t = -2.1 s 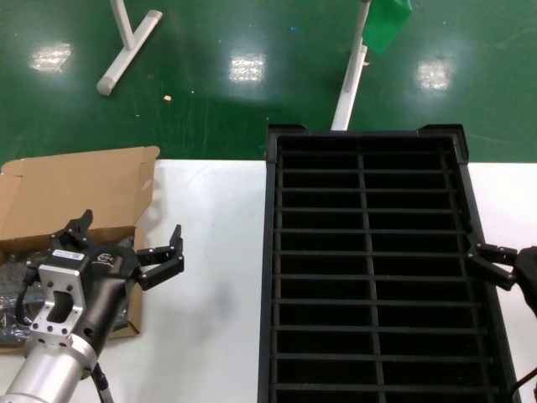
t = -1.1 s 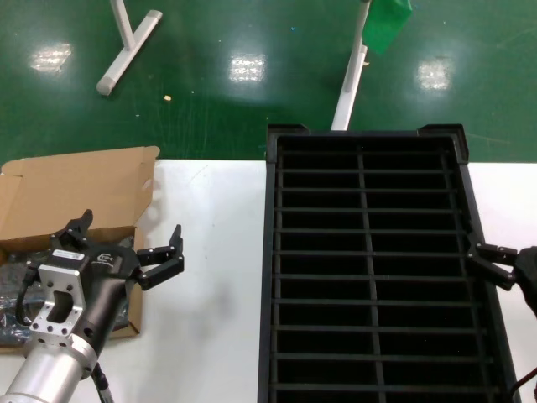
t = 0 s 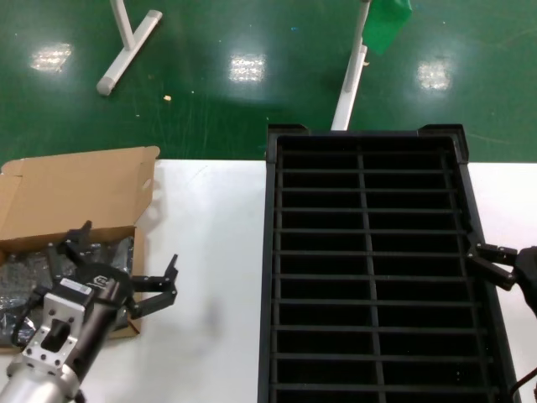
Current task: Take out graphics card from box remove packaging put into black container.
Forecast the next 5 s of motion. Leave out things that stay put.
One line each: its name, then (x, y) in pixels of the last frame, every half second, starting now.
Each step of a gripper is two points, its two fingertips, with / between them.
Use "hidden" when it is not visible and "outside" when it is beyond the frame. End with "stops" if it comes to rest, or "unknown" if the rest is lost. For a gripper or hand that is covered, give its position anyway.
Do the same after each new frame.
robot's left gripper: (89, 228)/(171, 259) (61, 238)/(121, 301) outside/(51, 338) outside/(28, 322) outside/(37, 306) (11, 251)/(47, 323) (25, 242)/(59, 312) (34, 231)/(64, 301) (39, 232)/(66, 298) (41, 249)/(62, 297) (45, 270)/(56, 294)

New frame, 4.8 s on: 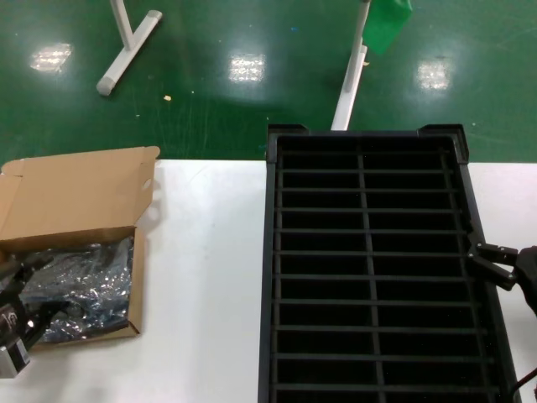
translucent anti-static bag: (64, 290) (64, 290) (64, 290) (58, 284) (55, 270) (78, 253) (134, 249) (200, 250) (211, 241) (206, 263) (209, 276)
graphics card: (72, 290) (72, 290) (72, 290) (64, 283) (60, 268) (85, 253) (143, 250) (207, 253) (218, 243) (214, 266) (217, 280)
robot's left gripper: (42, 260)/(59, 299) (48, 279)/(53, 291) (49, 285)/(52, 290) (40, 268)/(42, 272) (12, 243)/(13, 248) (30, 229)/(32, 234) (106, 225)/(107, 231) (173, 223)/(173, 229) (185, 213)/(184, 219) (178, 236)/(178, 242) (178, 249)/(178, 255)
robot's right gripper: (477, 228)/outside (477, 228)/outside (477, 228)/outside (477, 228)/outside (477, 228)/outside (477, 228)/outside (477, 228)/outside (476, 229)/outside (434, 243)/(511, 207) (386, 289)/(434, 237) (345, 304)/(364, 273)

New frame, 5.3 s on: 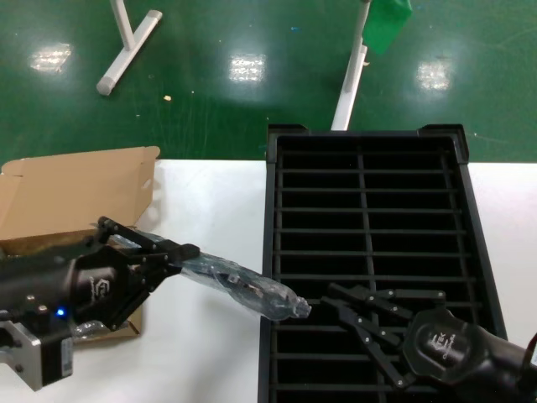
translucent anti-static bag: (216, 275) (235, 269) (250, 264) (249, 266) (245, 270) (247, 278) (254, 285) (262, 291) (270, 296) (279, 300) (276, 301)
graphics card: (225, 280) (243, 272) (257, 266) (255, 268) (250, 271) (250, 278) (256, 285) (262, 291) (268, 296) (275, 300) (273, 303)
robot's left gripper: (189, 249)/(189, 256) (215, 248)/(214, 254) (231, 232)/(230, 238) (237, 233)/(237, 239) (222, 244)/(222, 250) (232, 258)/(232, 265) (240, 261)/(240, 267) (244, 261)/(243, 267) (255, 273)/(255, 279) (264, 271)/(264, 278) (265, 280)/(265, 286)
robot's right gripper: (335, 308)/(348, 286) (335, 282)/(339, 276) (341, 287)/(345, 281) (334, 296)/(338, 290) (319, 297)/(323, 291) (314, 306)/(318, 301) (313, 311)/(317, 305) (312, 308)/(316, 302) (307, 315)/(316, 303) (305, 329)/(324, 299) (307, 323)/(325, 296)

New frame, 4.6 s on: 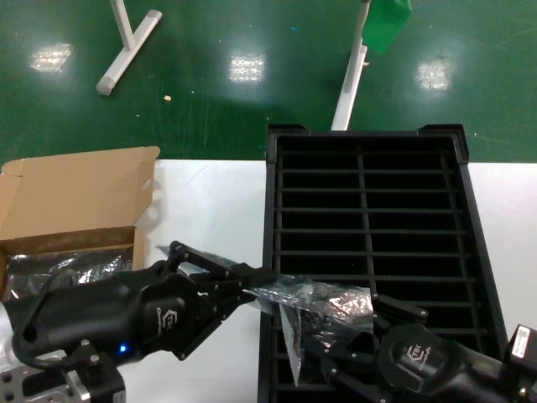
translucent anti-static bag: (281, 301) (275, 301) (270, 299) (255, 292) (203, 268) (151, 245) (153, 235) (156, 230) (148, 234) (143, 238) (144, 238)
graphics card: (276, 301) (272, 303) (269, 304) (277, 299) (320, 282) (363, 265) (407, 295) (438, 329) (452, 332) (462, 330) (468, 340)
robot's left gripper: (266, 274)/(266, 280) (264, 277)/(264, 284) (267, 266)/(266, 273) (254, 277)/(254, 284) (217, 254)/(217, 260) (137, 233)/(138, 239) (136, 231)/(137, 236) (129, 223)/(131, 229) (119, 229)/(121, 234) (113, 235)/(115, 240) (117, 233)/(119, 238)
robot's right gripper: (304, 332)/(327, 297) (308, 320)/(322, 298) (309, 315)/(316, 304) (316, 311)/(323, 300) (342, 297)/(349, 286) (415, 268)/(422, 257) (445, 302)/(449, 288) (461, 330)/(461, 314) (475, 333)/(473, 317) (490, 330)/(487, 314) (496, 343)/(493, 328)

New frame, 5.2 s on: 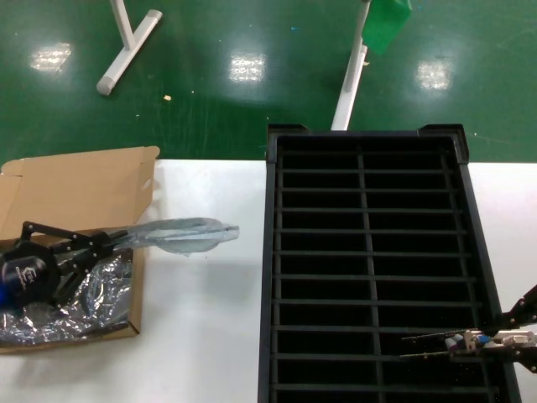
translucent anti-static bag: (146, 238) (141, 243) (137, 251) (139, 253) (136, 262) (133, 263) (131, 263) (133, 262) (128, 257) (126, 235) (117, 240)
graphics card: (469, 345) (465, 340) (462, 338) (468, 344) (461, 333) (456, 327) (449, 332) (434, 343) stops
robot's left gripper: (118, 234)/(120, 239) (113, 239)/(115, 245) (108, 247)/(110, 252) (111, 249)/(113, 254) (108, 257)/(109, 262) (103, 259)/(105, 264) (103, 261)/(105, 266) (104, 258)/(106, 263) (99, 251)/(101, 257) (99, 230)/(101, 236) (103, 227)/(107, 234)
robot's right gripper: (495, 348)/(493, 332) (489, 340)/(486, 325) (487, 341)/(482, 326) (491, 350)/(486, 334) (480, 332)/(477, 317) (475, 323)/(472, 308) (471, 322)/(467, 305) (458, 304)/(453, 263) (417, 222)/(447, 162) (423, 220)/(474, 147) (423, 223)/(476, 146)

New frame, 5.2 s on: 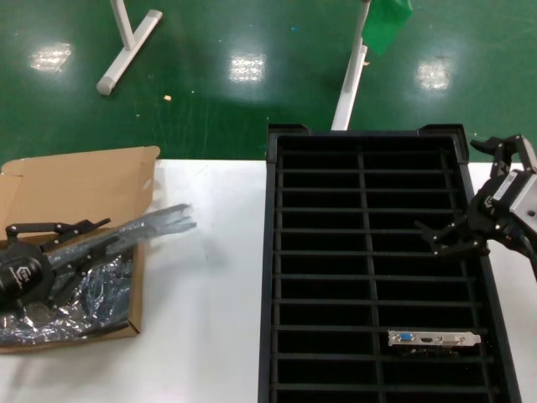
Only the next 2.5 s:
translucent anti-static bag: (114, 242) (112, 255) (110, 268) (109, 276) stops
robot's left gripper: (101, 225)/(108, 237) (98, 219)/(113, 247) (103, 217)/(136, 266) (101, 217)/(154, 275) (98, 218)/(166, 265) (88, 218)/(167, 247)
robot's right gripper: (423, 223)/(476, 146) (419, 223)/(473, 146) (400, 216)/(463, 145) (398, 206)/(471, 146) (413, 201)/(496, 155) (442, 208)/(531, 181)

